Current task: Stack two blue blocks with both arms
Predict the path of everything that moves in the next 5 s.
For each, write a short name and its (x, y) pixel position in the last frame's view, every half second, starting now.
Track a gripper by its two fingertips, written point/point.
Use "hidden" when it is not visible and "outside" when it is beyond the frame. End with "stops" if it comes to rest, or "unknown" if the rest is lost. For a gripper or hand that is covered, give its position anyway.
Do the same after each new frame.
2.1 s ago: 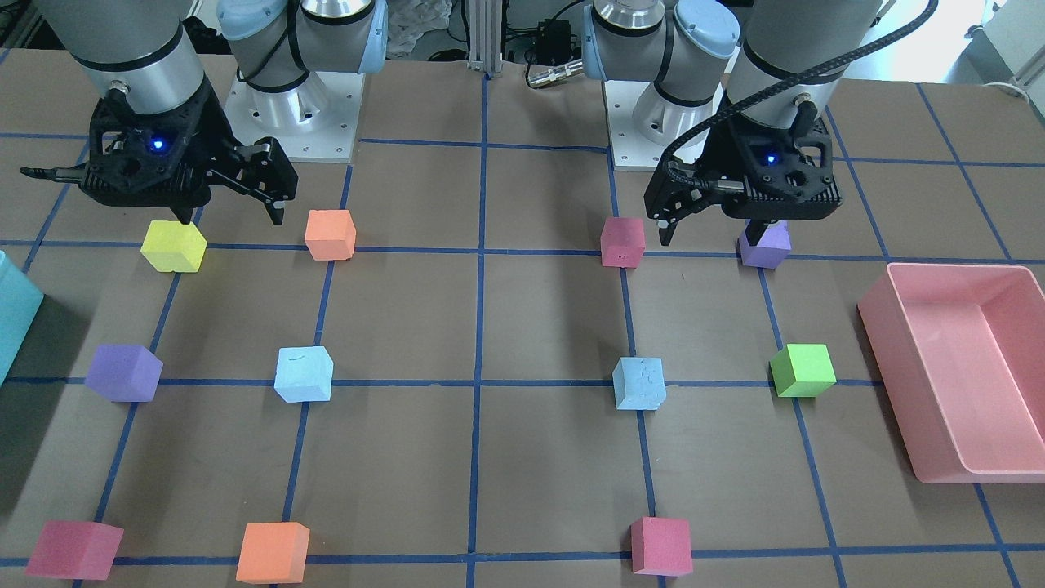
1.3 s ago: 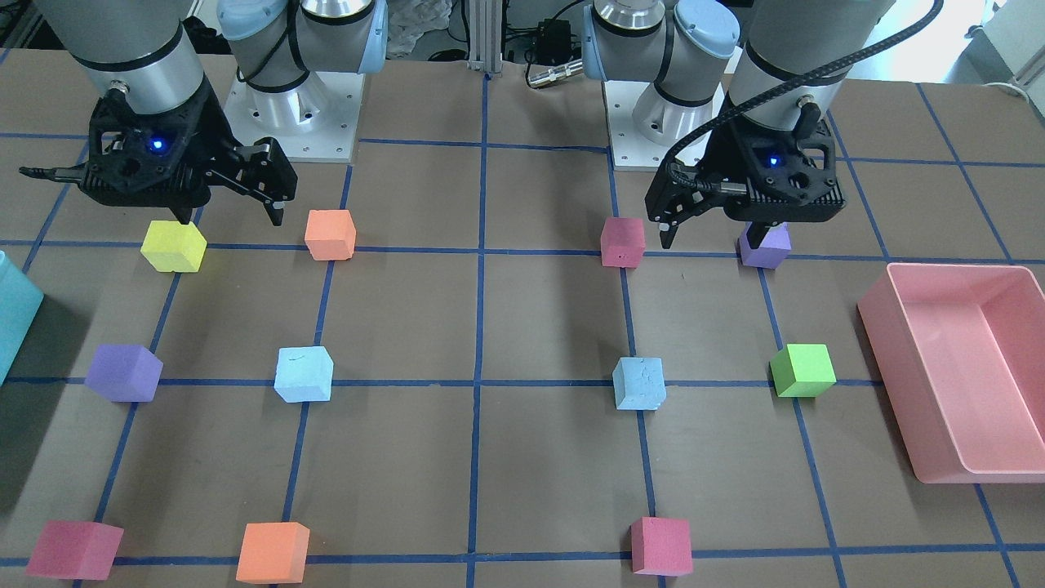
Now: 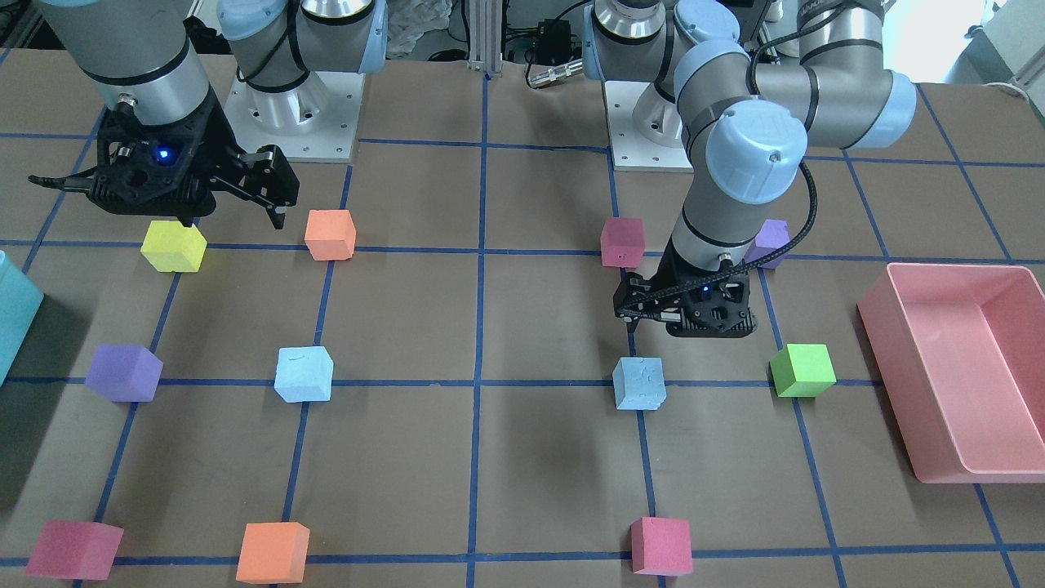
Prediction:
light blue block: (304, 374) (304, 374) (304, 374) (304, 374) (304, 374) (314, 373) (384, 364) (438, 360) (468, 374) (475, 379) (475, 379)
light blue block: (638, 384) (638, 384) (638, 384) (638, 384) (638, 384) (638, 383) (637, 379) (641, 375) (648, 365) (624, 360) (587, 356)
robot's left gripper: (696, 328)/(631, 328) (680, 363)/(620, 363) (669, 375)/(611, 375) (662, 390)/(612, 390) (652, 394)/(618, 394) (652, 393)/(618, 393) (652, 388)/(617, 387) (657, 383)/(622, 382) (665, 377)/(628, 376) (670, 364)/(632, 363) (634, 357)/(596, 357)
robot's right gripper: (280, 226)/(197, 224) (301, 269)/(227, 268) (319, 341)/(252, 342) (330, 365)/(267, 366) (331, 370)/(275, 371) (323, 375)/(285, 374) (400, 360)/(362, 355) (457, 353)/(422, 349) (489, 375)/(454, 374) (501, 376)/(448, 375) (480, 368)/(417, 364)

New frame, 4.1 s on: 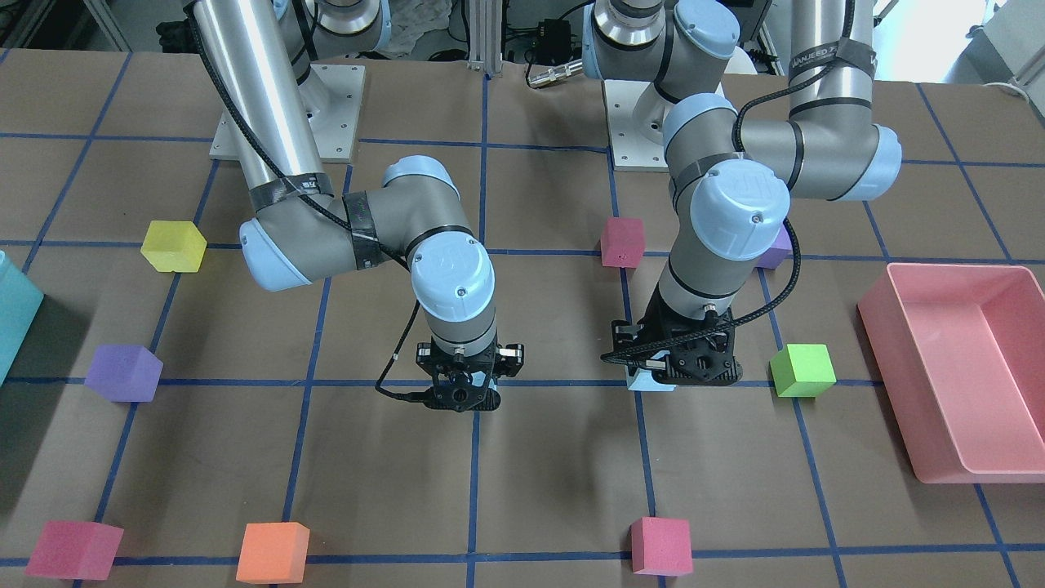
light blue block: (650, 363) (613, 359) (577, 355) (541, 352) (510, 355) (480, 359) stops
robot's left gripper: (668, 372)/(631, 372) (665, 361)/(627, 360) (622, 356)/(584, 356) (554, 358)/(516, 359) (502, 353)/(465, 356) (489, 361)/(452, 362) (484, 369)/(448, 370) (486, 370)/(449, 371) (492, 373)/(455, 374) (492, 374)/(454, 376) (507, 368)/(443, 370)
robot's right gripper: (491, 377)/(457, 376) (503, 375)/(444, 374) (452, 362)/(387, 356) (335, 326)/(267, 309) (285, 283)/(211, 271) (279, 242)/(200, 237) (273, 234)/(193, 228) stops

